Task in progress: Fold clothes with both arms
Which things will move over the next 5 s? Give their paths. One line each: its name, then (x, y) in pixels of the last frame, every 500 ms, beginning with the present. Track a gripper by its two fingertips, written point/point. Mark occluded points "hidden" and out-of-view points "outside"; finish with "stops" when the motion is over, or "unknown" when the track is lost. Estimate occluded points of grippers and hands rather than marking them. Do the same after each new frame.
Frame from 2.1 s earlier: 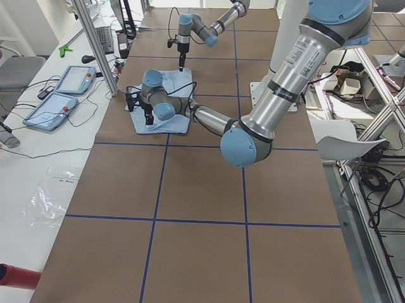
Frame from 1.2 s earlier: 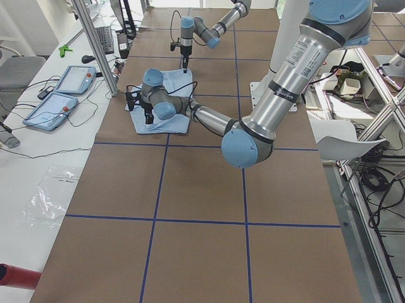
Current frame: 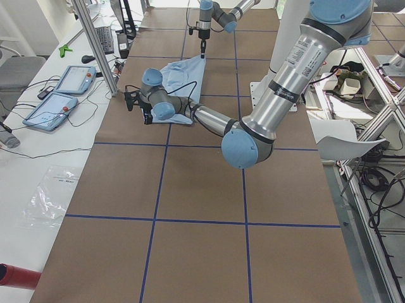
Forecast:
light blue shirt: (177, 92) (192, 83) (209, 76) (210, 77) (211, 78) (212, 78) (212, 78) (212, 78) (212, 78) (209, 81) (205, 85)
robot's left gripper: (146, 123)/(142, 109) (147, 123)/(143, 108) (148, 120)/(145, 105) (168, 108)/(164, 94) (197, 104)/(191, 93) (205, 107)/(200, 97) (208, 108)/(204, 100) (207, 106)/(205, 103) (206, 104)/(206, 104) (198, 103)/(198, 102) (168, 106)/(168, 106)
robot's right gripper: (205, 58)/(205, 58) (231, 50)/(231, 50) (253, 54)/(252, 54) (239, 58)/(235, 56) (223, 53)/(220, 50) (221, 53)/(217, 51) stops

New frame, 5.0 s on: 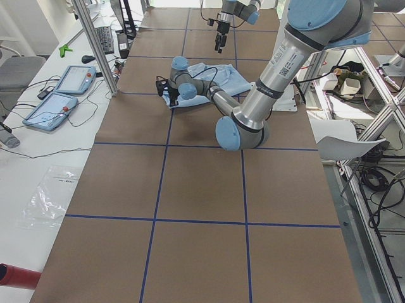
light blue shirt: (205, 85) (196, 90) (189, 93) stops
robot's left gripper: (169, 106)/(169, 106) (149, 107)/(149, 107) (143, 107)/(142, 104) (138, 112)/(137, 98) (146, 118)/(146, 103) stops
robot's right gripper: (220, 54)/(216, 51) (219, 55)/(216, 52) (217, 59)/(214, 56) (210, 68)/(207, 63) (204, 81)/(200, 75) (211, 93)/(206, 86) (212, 95)/(208, 89) stops

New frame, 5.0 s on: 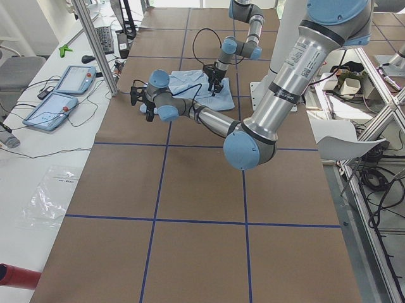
robot's right gripper: (213, 96)/(209, 91) (212, 95)/(211, 93) (210, 93)/(210, 93) (209, 77)/(209, 77) (212, 68)/(211, 67) (204, 70)/(200, 62) (185, 80)/(182, 71) (174, 90)/(171, 80) (170, 90)/(167, 80) (168, 89)/(165, 78) (164, 81)/(161, 70)

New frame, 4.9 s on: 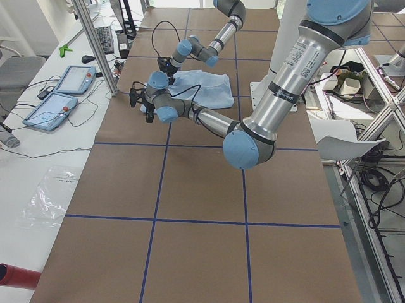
robot's left gripper: (148, 120)/(147, 105) (148, 117)/(147, 102) (148, 113)/(148, 98) (151, 105)/(151, 90) (152, 103)/(152, 87) (175, 101)/(173, 86) (210, 100)/(204, 86) (232, 104)/(225, 93) (235, 107)/(229, 98) (234, 106)/(230, 100) (230, 103)/(230, 102)
robot's right gripper: (166, 84)/(162, 73) (159, 70)/(155, 60) (157, 68)/(153, 59) (162, 72)/(158, 63) (165, 76)/(161, 67) (178, 72)/(174, 66) (196, 65)/(195, 60) (206, 60)/(206, 56) stops

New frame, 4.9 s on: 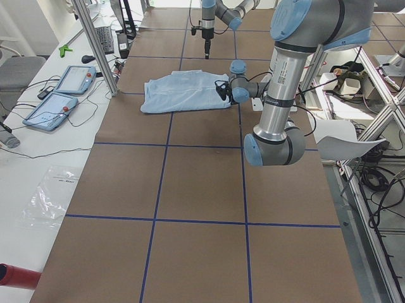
robot's left gripper: (232, 104)/(230, 101) (228, 99)/(228, 99) (227, 97)/(227, 97) (226, 96)/(226, 96) (226, 94)/(226, 94) (225, 94)/(225, 94) (225, 94)/(225, 94) (225, 94)/(225, 94) (225, 94)/(225, 94) (224, 94)/(224, 94) (226, 91)/(226, 91)
robot's right gripper: (207, 60)/(208, 55) (211, 65)/(213, 60) (220, 76)/(225, 70) (223, 79)/(229, 72) (224, 81)/(230, 74) (225, 83)/(230, 75) (225, 83)/(231, 76) (226, 84)/(231, 76) (227, 83)/(230, 79) (228, 81)/(228, 81) (228, 79)/(228, 79)

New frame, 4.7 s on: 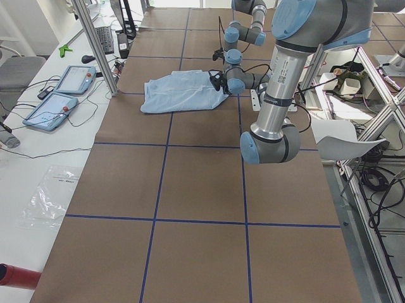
light blue shirt: (186, 92) (193, 92) (201, 91) (208, 90) (207, 91) (205, 92) (200, 93) (197, 93) stops
robot's left gripper: (224, 94)/(224, 94) (229, 86)/(229, 86) (237, 80)/(237, 80) (246, 78)/(246, 78) (244, 77)/(244, 76) (220, 79)/(220, 79) (195, 88)/(195, 88) (185, 90)/(185, 90) (179, 92)/(179, 92) (177, 95)/(176, 95) (176, 99)/(172, 92)
robot's right gripper: (228, 81)/(228, 81) (230, 77)/(230, 76) (241, 67)/(241, 67) (248, 58)/(248, 58) (242, 59)/(242, 59) (220, 61)/(220, 61) (200, 66)/(200, 66) (185, 69)/(185, 69) (181, 72)/(181, 72) (178, 76)/(178, 76) (174, 79)/(176, 75)

